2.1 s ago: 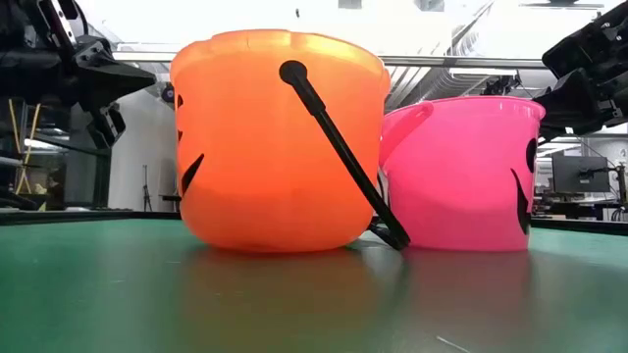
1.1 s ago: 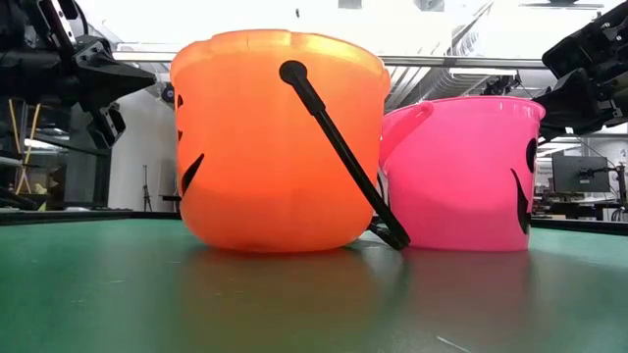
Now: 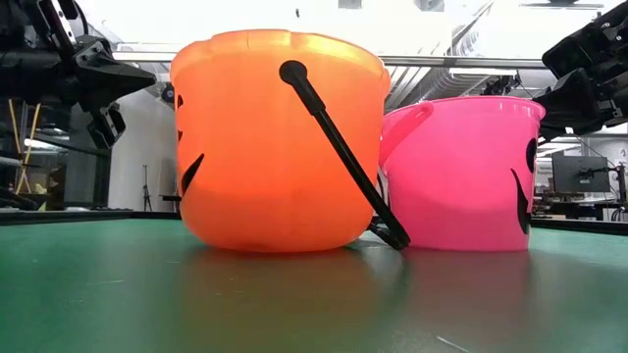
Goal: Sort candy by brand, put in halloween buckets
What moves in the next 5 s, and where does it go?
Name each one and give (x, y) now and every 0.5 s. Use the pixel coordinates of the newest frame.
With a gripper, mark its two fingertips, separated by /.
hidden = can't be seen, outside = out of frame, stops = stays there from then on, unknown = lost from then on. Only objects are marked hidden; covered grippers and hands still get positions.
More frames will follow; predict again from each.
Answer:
pale clear-wrapped candy: hidden hidden hidden hidden hidden hidden hidden hidden hidden (566, 33) (468, 65)
robot's right gripper: (506, 120)/(506, 120) (505, 119)/(505, 119) (506, 120)/(506, 120) (503, 110)/(503, 110) outside outside outside outside outside outside (446, 39)/(446, 40)

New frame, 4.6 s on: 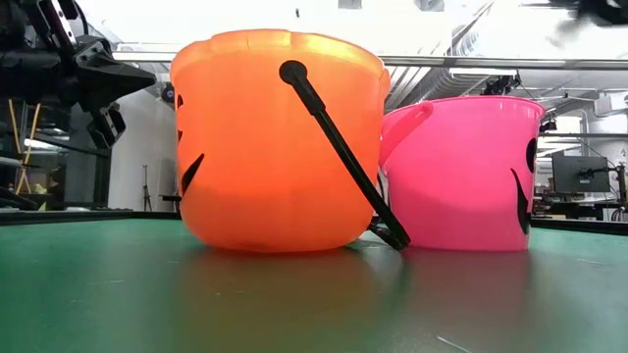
pale clear-wrapped candy: (566, 33) (444, 74) hidden hidden hidden hidden hidden hidden hidden hidden hidden
robot's right gripper: (551, 23)/(552, 25) (456, 75)/(456, 76) (453, 107)/(467, 123) outside outside outside outside outside outside outside (491, 77)/(492, 77)

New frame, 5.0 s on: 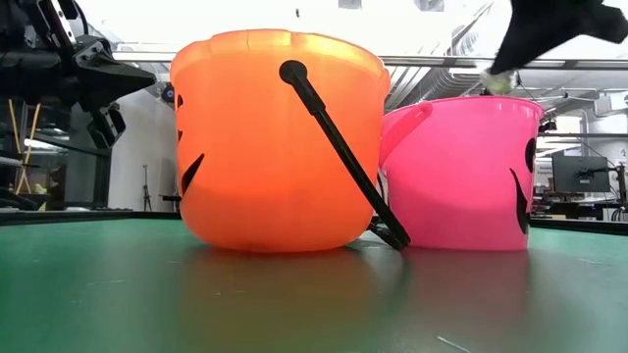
robot's left gripper: (153, 63)/(153, 63) (153, 63)/(153, 63) (153, 63)/(153, 63) (153, 63)/(153, 63) (153, 63)/(153, 63) (153, 63)/(153, 63) (153, 63)/(153, 63) (153, 63)/(153, 63) (155, 46)/(155, 46) outside outside
robot's right gripper: (491, 77)/(492, 77) (455, 102)/(473, 115) outside outside outside outside outside (453, 101)/(455, 104) (433, 10)/(448, 45) (484, 28)/(500, 41) (489, 40)/(506, 48)

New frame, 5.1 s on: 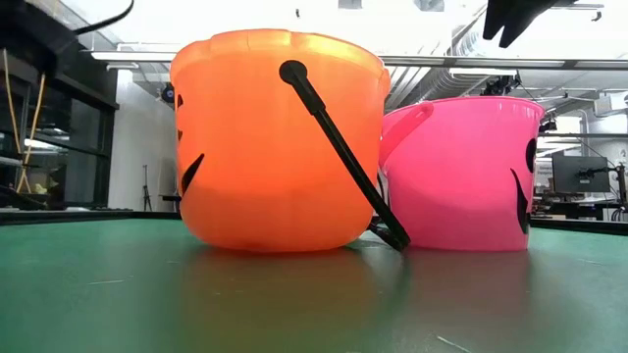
orange wrapped candy: hidden hidden hidden (24, 104) (184, 56) (385, 29) (424, 71) hidden hidden hidden hidden
robot's left gripper: outside outside outside outside outside outside (432, 45)/(435, 37) (395, 29)/outside (439, 7)/outside (344, 35)/outside outside
robot's right gripper: (488, 41)/(504, 48) (489, 41)/(503, 47) (487, 40)/(500, 47) (487, 39)/(500, 46) (480, 23)/(497, 33) (467, 18)/(485, 30) (465, 17)/(483, 29) (462, 16)/(481, 28) (457, 5)/(475, 23) (465, 8)/(481, 26) (454, 19)/(471, 34)

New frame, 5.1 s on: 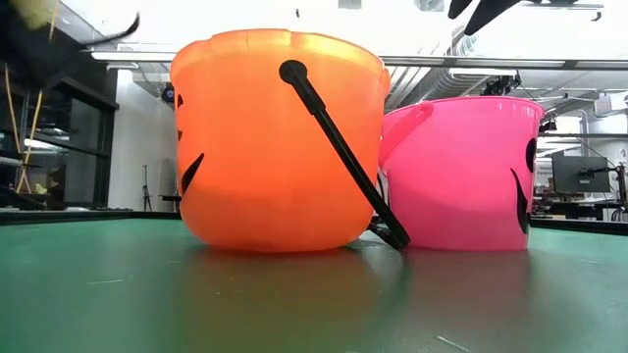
orange wrapped candy: hidden hidden hidden (67, 84) (209, 49) (418, 21) hidden hidden hidden hidden hidden
robot's left gripper: outside outside outside outside outside outside (425, 15)/outside (401, 18)/outside (207, 22)/outside outside outside
robot's right gripper: (452, 21)/(468, 35) (447, 22)/(463, 36) (441, 18)/(458, 33) (439, 18)/(456, 33) (421, 1)/(438, 17) outside/(436, 14) outside/(436, 14) (421, 3)/(440, 17) (448, 17)/(464, 33) stops

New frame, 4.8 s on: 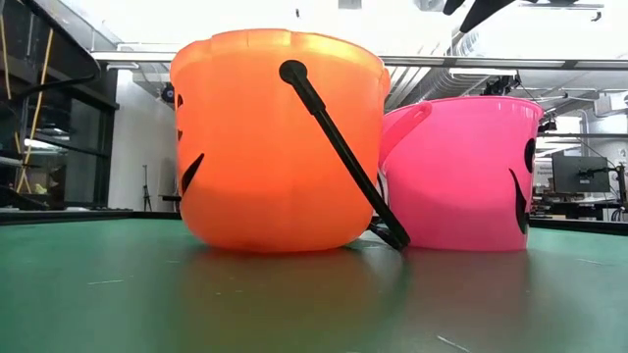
red wrapped candy: hidden hidden hidden hidden (278, 10) (372, 11) (438, 69) hidden hidden hidden hidden
robot's left gripper: outside outside outside outside outside outside (434, 43)/(436, 39) (435, 61)/(450, 30) (255, 16)/outside outside outside
robot's right gripper: (448, 17)/(464, 32) (446, 17)/(462, 32) (444, 18)/(461, 33) (442, 18)/(459, 32) (436, 16)/(455, 30) (433, 14)/(453, 28) (432, 13)/(452, 28) (433, 14)/(453, 28) (441, 19)/(460, 33) stops

